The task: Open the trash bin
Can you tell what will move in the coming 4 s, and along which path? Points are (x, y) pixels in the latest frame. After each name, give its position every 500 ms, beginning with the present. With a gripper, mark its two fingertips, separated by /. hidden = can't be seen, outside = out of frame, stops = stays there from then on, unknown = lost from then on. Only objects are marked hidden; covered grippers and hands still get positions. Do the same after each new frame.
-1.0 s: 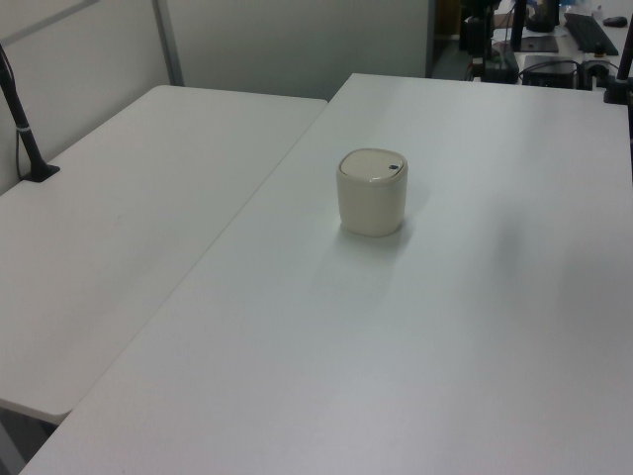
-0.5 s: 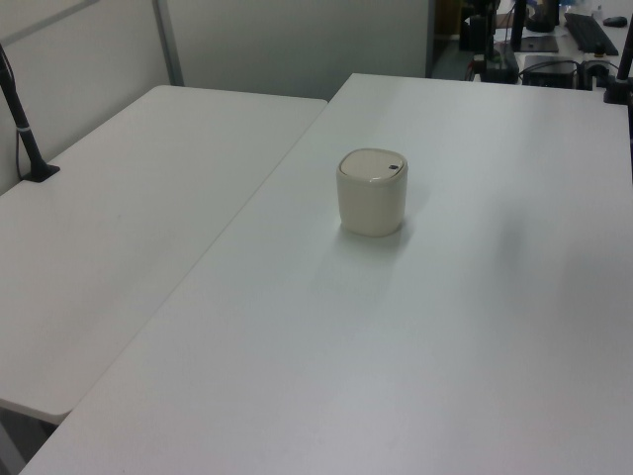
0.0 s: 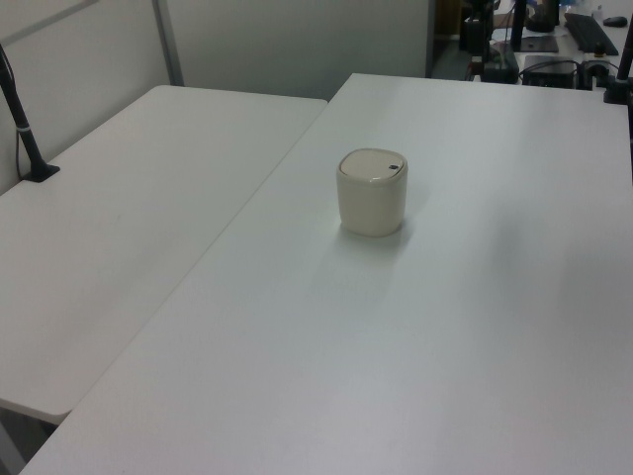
gripper: (485, 63)/(478, 75) (446, 84)/(445, 86) (408, 125)/(407, 126) (385, 152)/(385, 153) (379, 165)/(378, 165) (378, 167)/(377, 168) (395, 152)/(395, 154) (457, 85)/(450, 97) (484, 55)/(476, 71)

